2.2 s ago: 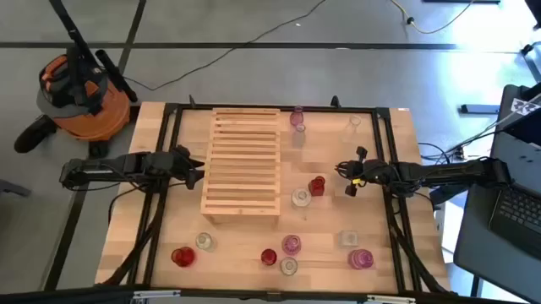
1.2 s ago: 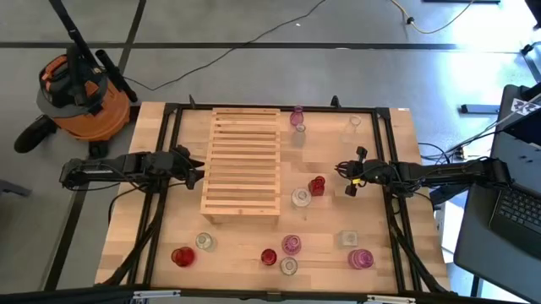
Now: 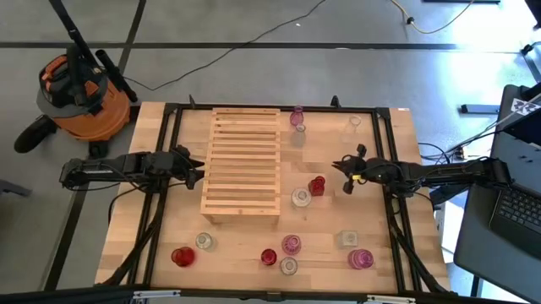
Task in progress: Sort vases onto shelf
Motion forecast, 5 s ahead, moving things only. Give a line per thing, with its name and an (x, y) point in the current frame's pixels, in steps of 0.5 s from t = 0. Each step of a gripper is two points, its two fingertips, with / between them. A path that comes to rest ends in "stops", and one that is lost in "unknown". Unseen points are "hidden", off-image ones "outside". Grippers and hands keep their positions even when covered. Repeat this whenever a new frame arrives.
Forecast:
robot's left gripper: (205, 165)/(210, 173) (205, 165)/(210, 173) (206, 158)/(212, 164) (191, 138)/(201, 141) (164, 102)/(164, 99) (175, 83)/(172, 85) (191, 77)/(189, 83) (195, 82)/(193, 88) (194, 81)/(193, 87) (196, 83)/(194, 88) (198, 85)/(197, 90)
robot's right gripper: (332, 163)/(332, 163) (338, 139)/(338, 139) (369, 116)/(369, 116) (367, 105)/(367, 105) (373, 92)/(373, 92) (352, 83)/(352, 83) (327, 101)/(331, 93) (348, 104)/(356, 93) (356, 114)/(362, 108) (354, 111)/(360, 103) (358, 134)/(370, 126)

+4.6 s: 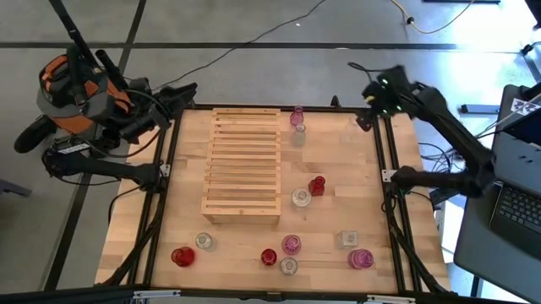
slender clear glass vase: (352, 129) (352, 129) (352, 129) (352, 129) (351, 129) (350, 129) (339, 123) (312, 106) (286, 90) (262, 93) (238, 100)
robot's right gripper: (357, 114)/(365, 104) (359, 138)/(371, 131) (352, 138)/(364, 132) (350, 131)/(363, 126) (344, 125)/(356, 121) (341, 125)/(350, 122) (341, 123)/(346, 121) (328, 86)/(333, 82) (285, 83)/(287, 77) (241, 93)/(241, 86) (223, 102)/(223, 95)

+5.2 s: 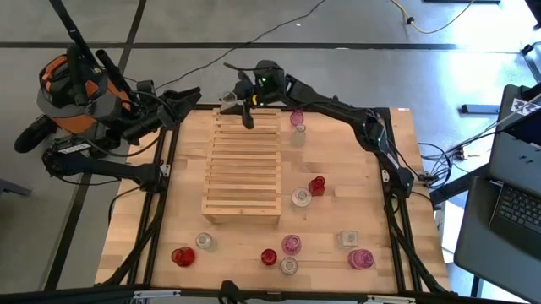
robot's right gripper: (221, 108)/(220, 101) (221, 112)/(221, 106) (218, 114)/(218, 105) (216, 112)/(217, 99) (214, 101)/(215, 88) (233, 80)/(234, 65) (306, 122)/(303, 109) (328, 131)/(331, 118) (338, 161)/(342, 152) (333, 185)/(334, 174) (324, 191)/(325, 179)

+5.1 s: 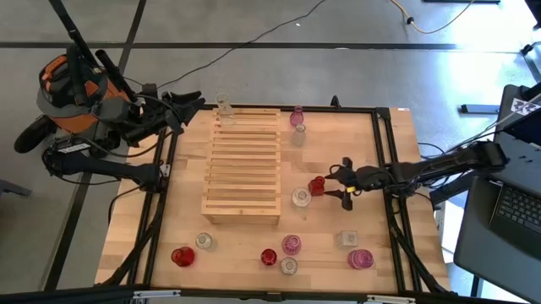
square red glass vase: (316, 186) (314, 183) (310, 179) (309, 176) (306, 173) (296, 161) (285, 141) (262, 136) (239, 131) (229, 133) (227, 135)
robot's right gripper: (323, 191)/(324, 179) (314, 185)/(314, 174) (308, 181)/(308, 169) (303, 176)/(305, 166) (303, 172)/(304, 165) (291, 163)/(293, 155) (280, 136)/(282, 127) (246, 128)/(245, 118) (231, 130)/(230, 121) (223, 133)/(223, 125) (223, 136)/(223, 128)

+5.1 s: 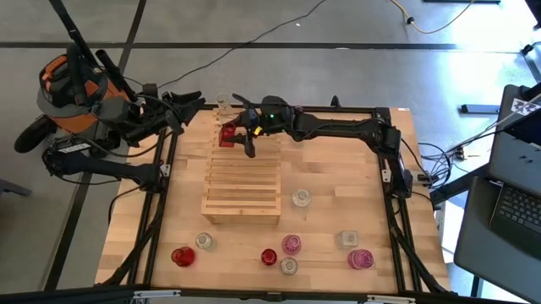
robot's right gripper: (223, 137)/(223, 127) (221, 144)/(220, 134) (220, 140)/(220, 130) (219, 139)/(220, 124) (211, 116)/(212, 101) (278, 151)/(275, 136) (315, 180)/(312, 165) (322, 198)/(321, 185) (306, 197)/(305, 185) (298, 204)/(297, 191) (293, 200)/(292, 192)

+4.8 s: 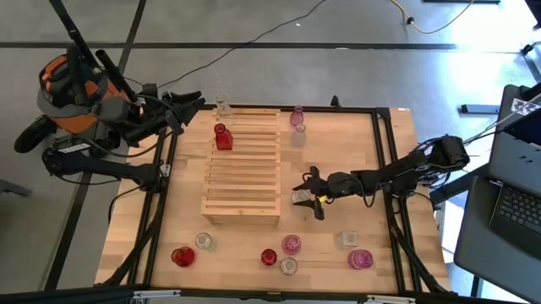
wide round clear vase: (301, 198) (304, 187) (312, 161) (305, 128) (268, 118) (250, 116) stops
robot's right gripper: (293, 202)/(292, 192) (293, 199)/(293, 191) (300, 167)/(302, 159) (300, 122)/(302, 112) (258, 118)/(258, 108) (242, 116)/(241, 107) (237, 113)/(238, 105) (236, 113)/(237, 100) (238, 94)/(239, 81) (296, 119)/(295, 105) (302, 136)/(304, 127)

